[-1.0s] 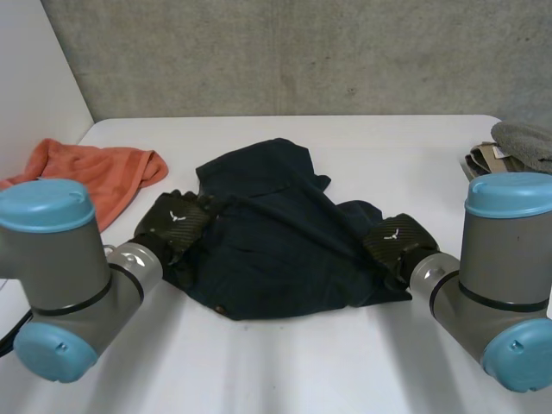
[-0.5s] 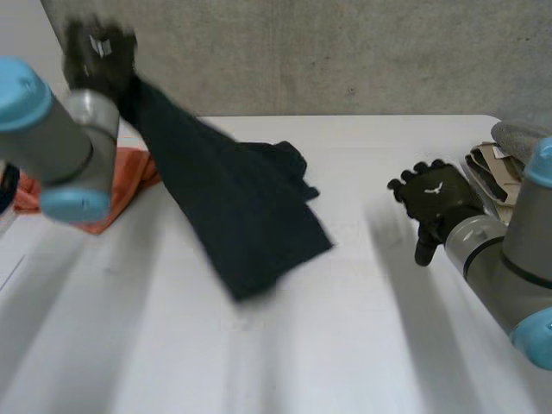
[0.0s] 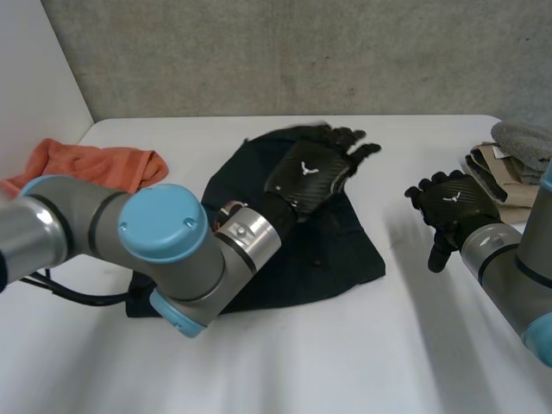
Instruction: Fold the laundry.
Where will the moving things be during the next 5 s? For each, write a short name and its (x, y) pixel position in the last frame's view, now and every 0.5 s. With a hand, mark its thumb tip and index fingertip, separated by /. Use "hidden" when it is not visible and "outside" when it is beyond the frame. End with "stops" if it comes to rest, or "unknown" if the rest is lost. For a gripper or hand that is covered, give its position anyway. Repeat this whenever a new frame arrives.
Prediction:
dark buttoned garment: (269, 233) (265, 234) (221, 226) (152, 211) (83, 197) (82, 213) (98, 236) (110, 251) (116, 253) (122, 254) (280, 246)
left robot hand: (335, 203)/(378, 148) (200, 285)/(228, 223) outside outside outside outside outside (145, 58)/(161, 58) (138, 62)/(154, 68) (131, 66)/(147, 78) (136, 188)/(150, 178)
right robot hand: (435, 268)/(408, 193) (393, 290)/(363, 231) (378, 258)/(349, 197) (379, 188)/(355, 115) (380, 119)/(361, 34) (328, 154)/(318, 88) (263, 215)/(263, 176) (225, 252)/(229, 230) (226, 256)/(226, 232) (227, 259)/(224, 235) (355, 193)/(335, 171)

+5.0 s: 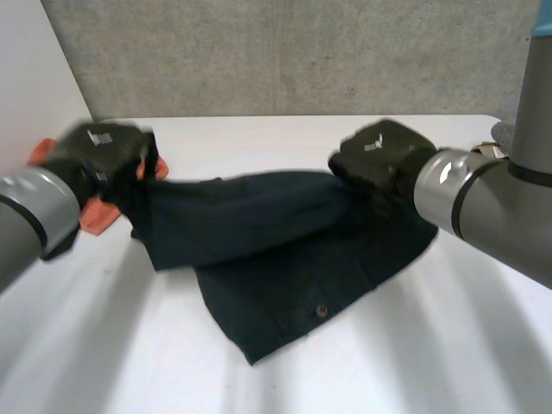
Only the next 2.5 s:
dark buttoned garment: (280, 246) (285, 112) (259, 134) (259, 216) (258, 220) (257, 223)
left robot hand: (136, 188)/(150, 178) outside outside (164, 87)/(158, 0) (154, 225)/(162, 160) (147, 307)/(164, 256)
right robot hand: (355, 193)/(335, 171) outside outside (348, 105)/(333, 37) (354, 221)/(332, 168) (357, 290)/(331, 246)

